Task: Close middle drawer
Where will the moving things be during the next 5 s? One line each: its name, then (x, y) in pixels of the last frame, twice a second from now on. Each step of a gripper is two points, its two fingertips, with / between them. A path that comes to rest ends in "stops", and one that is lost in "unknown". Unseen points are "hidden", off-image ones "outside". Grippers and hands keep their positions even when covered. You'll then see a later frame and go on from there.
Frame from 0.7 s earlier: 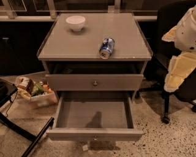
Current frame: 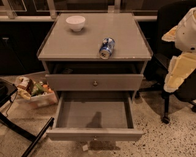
robot gripper: (162, 39)/(167, 90) (146, 62)/(151, 110) (130, 86)/(135, 129) (119, 98)/(120, 138) (120, 96)/(119, 135) (116, 103)/(117, 136) (116, 122)/(117, 139) (116, 137)/(118, 143) (115, 142)/(116, 147) (113, 140)/(114, 145) (112, 137)/(114, 143)

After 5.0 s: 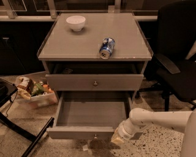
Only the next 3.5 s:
gray drawer with metal knob: (95, 113) (95, 110) (95, 106) (95, 100) (95, 94) (95, 93) (95, 91) (96, 90)
robot gripper: (112, 137)/(114, 143) (112, 131)/(113, 150) (112, 124)/(112, 149) (111, 117)/(110, 144) (111, 111)/(108, 139) (110, 106)/(107, 132) (110, 103)/(106, 128) (111, 101)/(105, 126)

